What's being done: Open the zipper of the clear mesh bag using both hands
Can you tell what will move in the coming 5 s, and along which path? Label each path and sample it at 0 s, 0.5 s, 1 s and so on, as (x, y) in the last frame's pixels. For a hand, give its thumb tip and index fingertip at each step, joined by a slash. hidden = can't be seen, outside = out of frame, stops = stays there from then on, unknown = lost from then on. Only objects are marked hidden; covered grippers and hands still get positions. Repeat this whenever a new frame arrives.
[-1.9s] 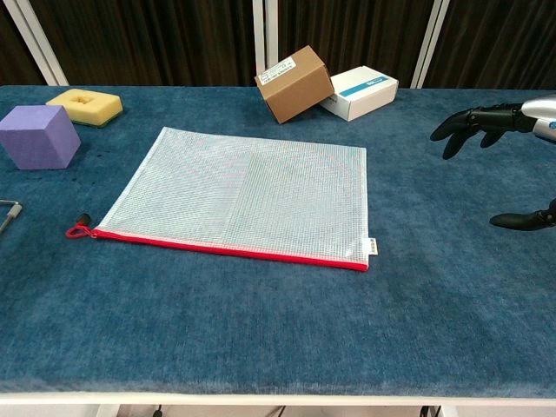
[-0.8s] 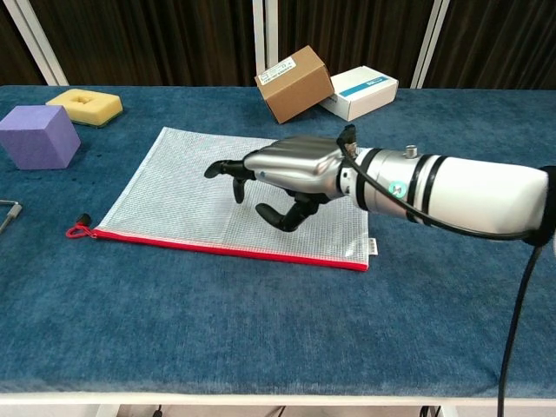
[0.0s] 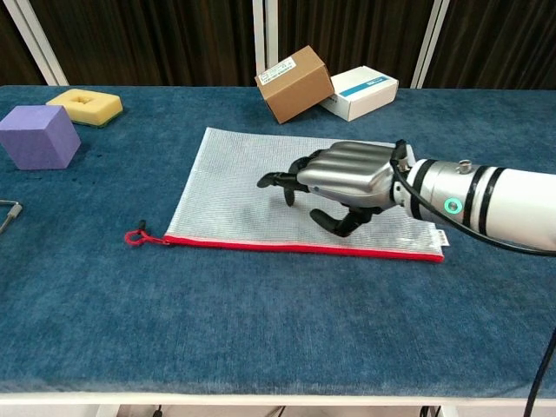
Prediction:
right robot hand: (311, 213)/(258, 185) (252, 192)/(191, 159) (200, 237)/(139, 210) (168, 272)/(100, 248) (204, 286)/(134, 261) (197, 281)/(158, 261) (176, 283)/(153, 272) (171, 282)/(157, 274) (162, 282)/(155, 278) (153, 269)/(148, 272) (159, 209)/(158, 222)

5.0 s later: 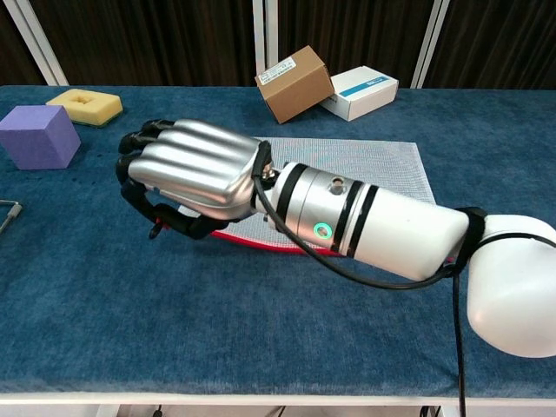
clear mesh bag with red zipper: (314, 195) (318, 194) (334, 191) (340, 189) (340, 189) (340, 190) (339, 189) (335, 181) (325, 175) (315, 171) (301, 166)
left robot hand: outside outside (23, 179)/(56, 102) (138, 189)/(174, 122) (213, 195)/(235, 146) (231, 188)/(239, 169) (229, 188)/(227, 176) (224, 172)/(224, 151) (218, 152)/(242, 125) (208, 137)/(241, 112) (192, 128)/(224, 107)
right robot hand: (159, 209)/(158, 222) (189, 160)/(187, 177) (193, 113)/(193, 137) (190, 96)/(191, 121) (193, 90)/(192, 115) (197, 93)/(196, 119) (201, 96)/(200, 122) (231, 113)/(229, 137) (263, 129)/(259, 150) (301, 137)/(296, 157) (372, 152)/(367, 170)

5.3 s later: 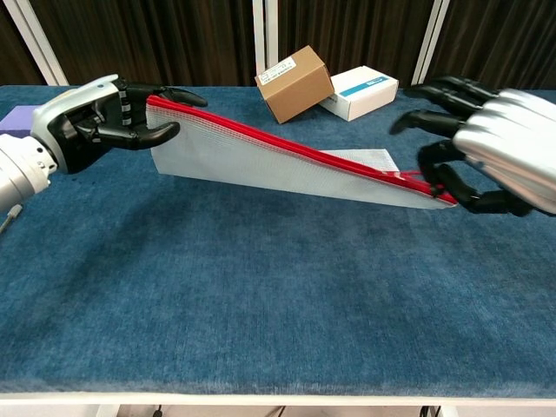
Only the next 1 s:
clear mesh bag with red zipper: (291, 163) (291, 161) (301, 198)
left robot hand: (179, 127)/(207, 104) (175, 136)/(200, 113) (173, 164)/(194, 119)
right robot hand: (441, 170)/(436, 186) (531, 189)/(523, 205) (515, 246)/(460, 135)

